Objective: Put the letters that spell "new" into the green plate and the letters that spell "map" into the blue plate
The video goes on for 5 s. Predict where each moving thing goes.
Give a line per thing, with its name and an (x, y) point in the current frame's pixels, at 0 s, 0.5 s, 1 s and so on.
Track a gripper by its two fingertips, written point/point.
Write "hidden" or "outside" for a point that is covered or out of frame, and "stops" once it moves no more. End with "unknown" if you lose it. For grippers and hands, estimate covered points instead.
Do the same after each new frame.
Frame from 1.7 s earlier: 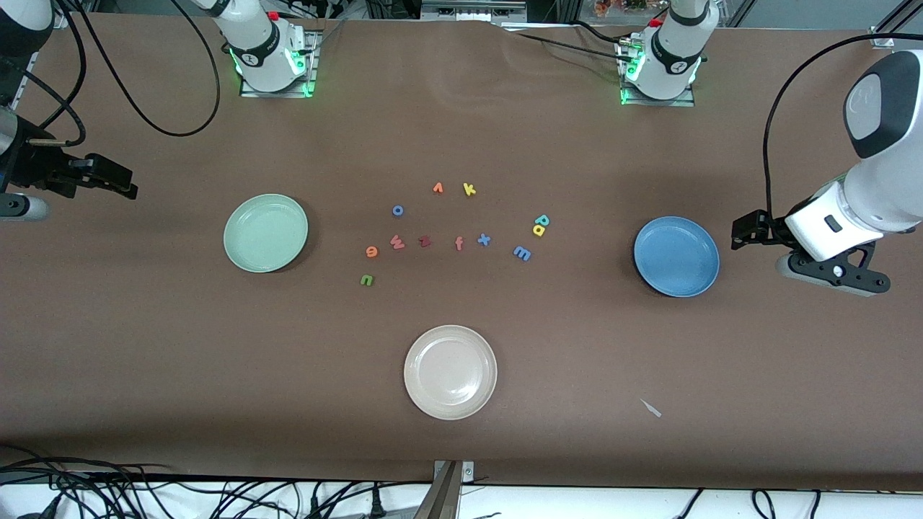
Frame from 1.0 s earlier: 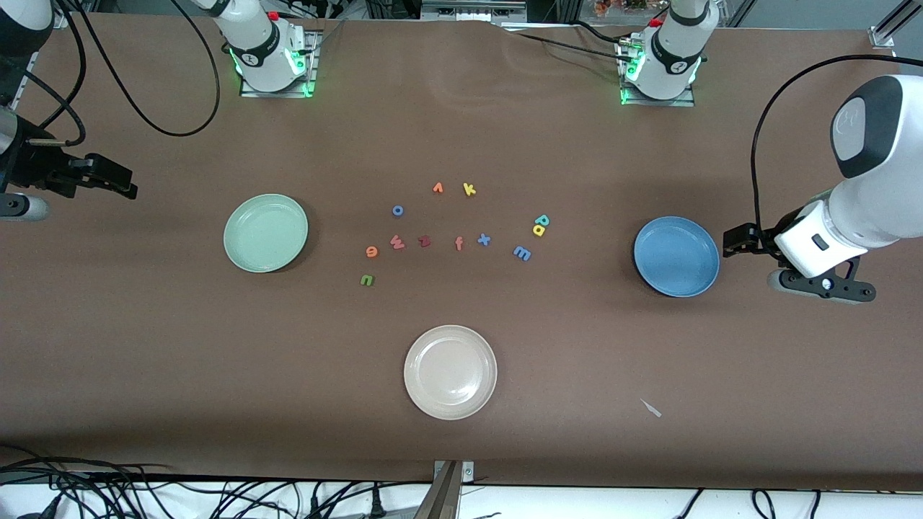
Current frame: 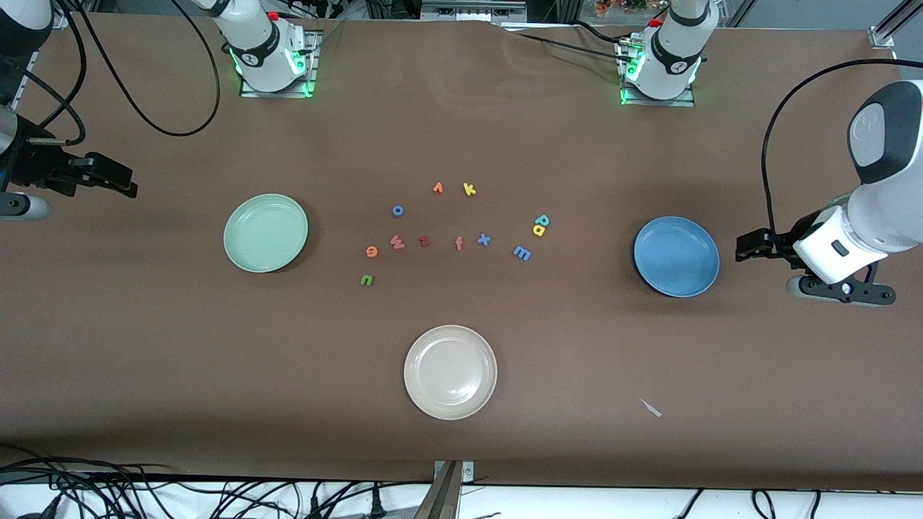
robot's left gripper: (738, 256)/(789, 263) (727, 256)/(778, 264) (719, 259)/(770, 268) stops

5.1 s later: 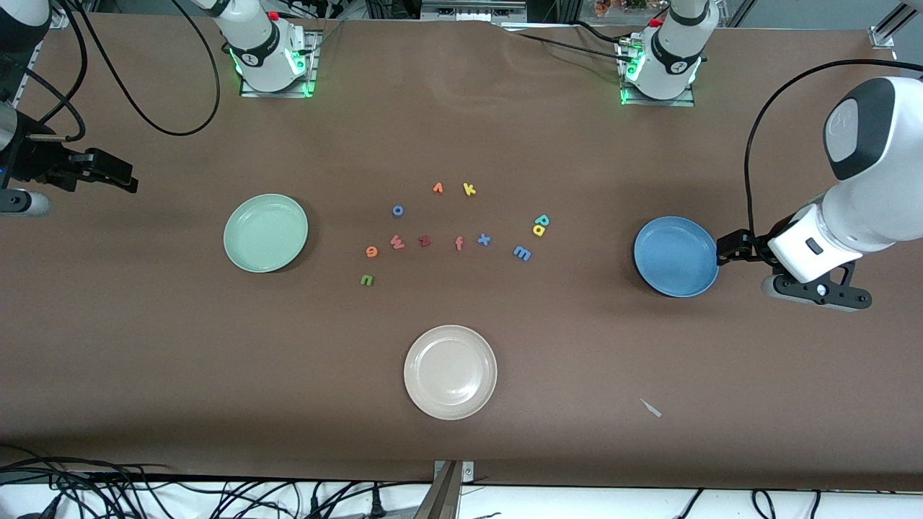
robot's left gripper: (719, 260)/(771, 270) (719, 260)/(771, 270) (719, 260)/(770, 270) (703, 260)/(752, 270) (664, 261)/(710, 268) (605, 267)/(646, 265) (543, 248)/(579, 246) (525, 234)/(558, 233) (522, 232)/(554, 231) stops
robot's right gripper: (78, 187)/(134, 188) (103, 191)/(157, 194) (169, 214)/(219, 224) (230, 233)/(278, 241) (293, 258)/(333, 269) (334, 258)/(363, 267) (347, 275)/(371, 283) (351, 280)/(375, 287) (357, 280)/(374, 285) (361, 280)/(374, 284) (351, 285)/(362, 287)

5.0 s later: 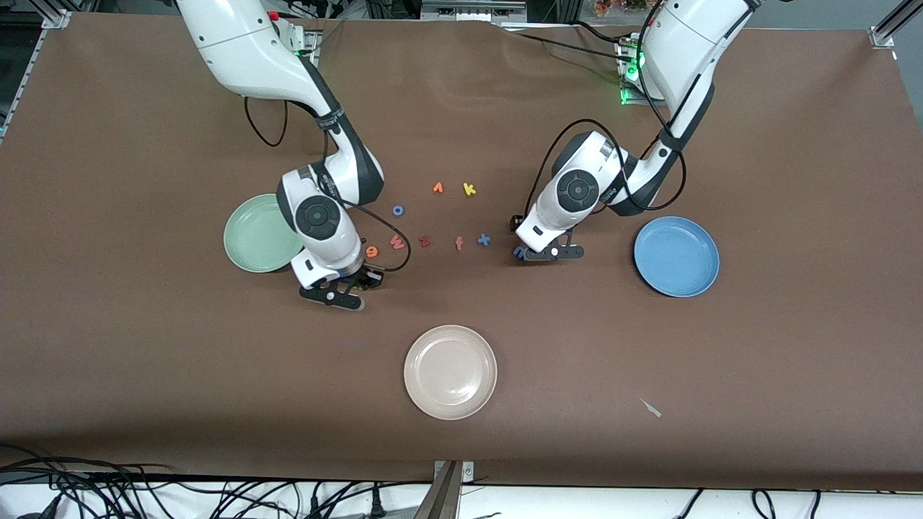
robot's left gripper: (519, 230)/(550, 228) (523, 231)/(553, 230) (524, 230)/(549, 229) (528, 230)/(543, 229) (530, 230)/(542, 229) (533, 237)/(545, 236) (581, 242)/(594, 242) (655, 253)/(669, 255) (676, 255)/(689, 257) (688, 258)/(700, 259) (681, 261)/(705, 265)
robot's right gripper: (352, 285)/(362, 287) (300, 268)/(311, 269) (262, 249)/(274, 249) (256, 243)/(267, 243) (253, 244)/(264, 244) (250, 245)/(261, 245) (249, 245)/(262, 245) (236, 247)/(270, 247) (248, 250)/(287, 252) (302, 242)/(335, 254) (342, 248)/(366, 267)

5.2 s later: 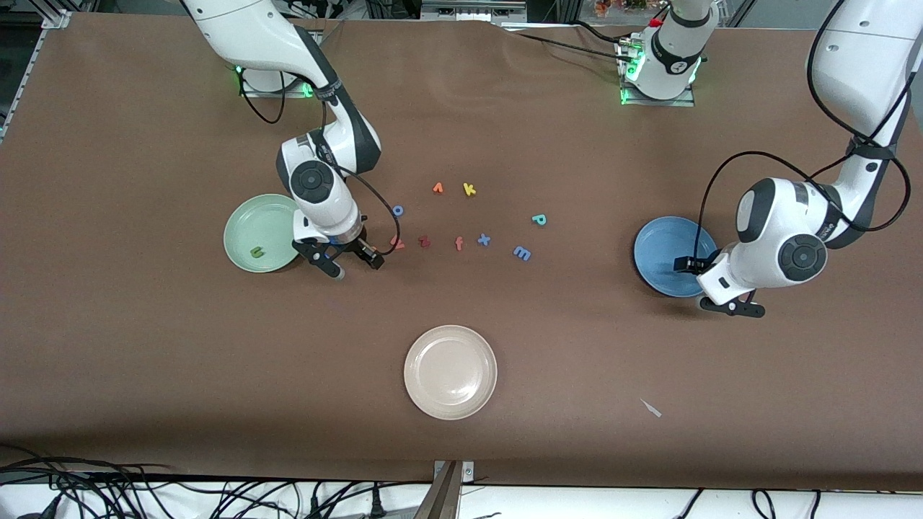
robot's left gripper: (679, 269)/(715, 274) (656, 262)/(697, 268) (592, 241)/(633, 242) (551, 224)/(590, 224) (523, 207)/(558, 210) (524, 208)/(557, 211) (526, 217)/(558, 219) (524, 217)/(556, 219) (526, 218)/(554, 219) stops
robot's right gripper: (350, 247)/(374, 265) (360, 247)/(380, 263) (368, 252)/(378, 259) (354, 254)/(363, 260) (295, 250)/(306, 255) (268, 225)/(279, 228) (258, 219)/(289, 228) (264, 226)/(303, 235) (316, 219)/(358, 220) (327, 238)/(367, 230) (350, 239)/(388, 230)

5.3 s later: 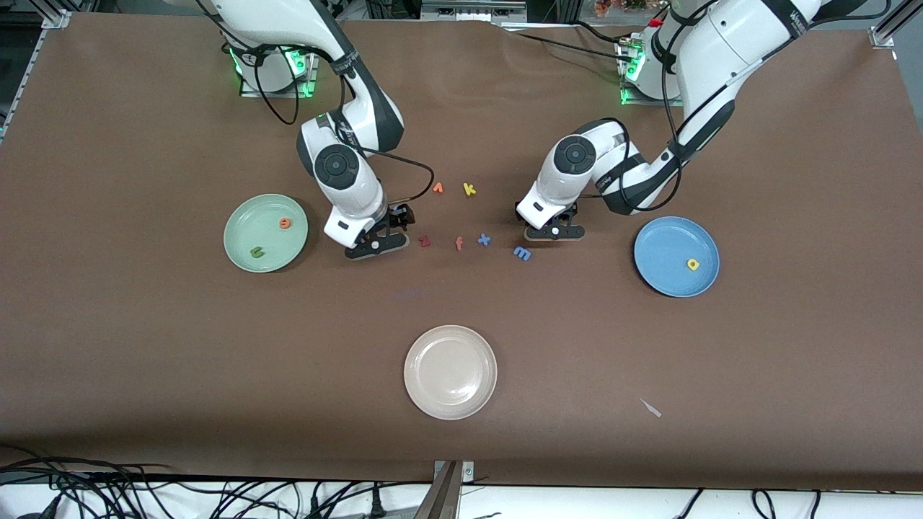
robot's left gripper: (527, 222)/(548, 222) (529, 221)/(543, 221) (530, 222)/(544, 222) (558, 247)/(573, 245) (625, 257)/(641, 256) (670, 256)/(686, 258) (670, 253)/(685, 255) (665, 252)/(688, 255) (635, 253)/(673, 256) (556, 244)/(593, 234) (522, 257)/(548, 233)
robot's right gripper: (367, 238)/(403, 229) (377, 248)/(407, 240) (392, 247)/(403, 244) (389, 250)/(399, 247) (380, 247)/(390, 244) (353, 250)/(363, 247) (311, 246)/(322, 243) (276, 239)/(287, 237) (257, 230)/(269, 228) (252, 222)/(263, 221) (246, 224)/(268, 221)

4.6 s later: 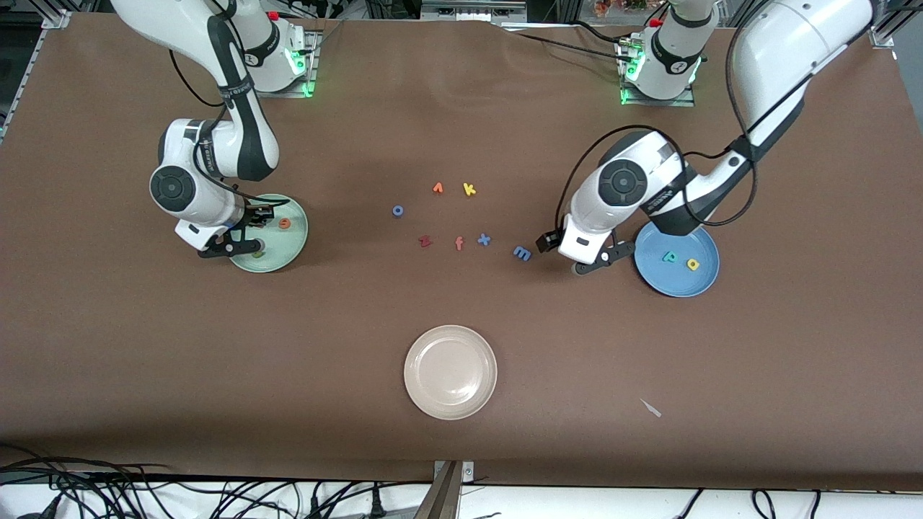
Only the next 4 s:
blue letter m: (522, 254) hidden hidden hidden hidden hidden hidden hidden (650, 251)
robot's left gripper: (547, 247)/(582, 232) (517, 259)/(540, 234) (515, 259)/(532, 238) (514, 259)/(528, 241) (516, 256)/(523, 248) (549, 261)/(558, 255) (640, 256)/(651, 253) (656, 246)/(669, 244) (654, 261)/(691, 257)
robot's right gripper: (251, 224)/(262, 222) (242, 224)/(271, 221) (220, 226)/(261, 221) (161, 214)/(208, 210) (111, 196)/(164, 193) (97, 193)/(153, 189) (105, 192)/(161, 188) (114, 196)/(170, 190) (98, 182)/(153, 177)

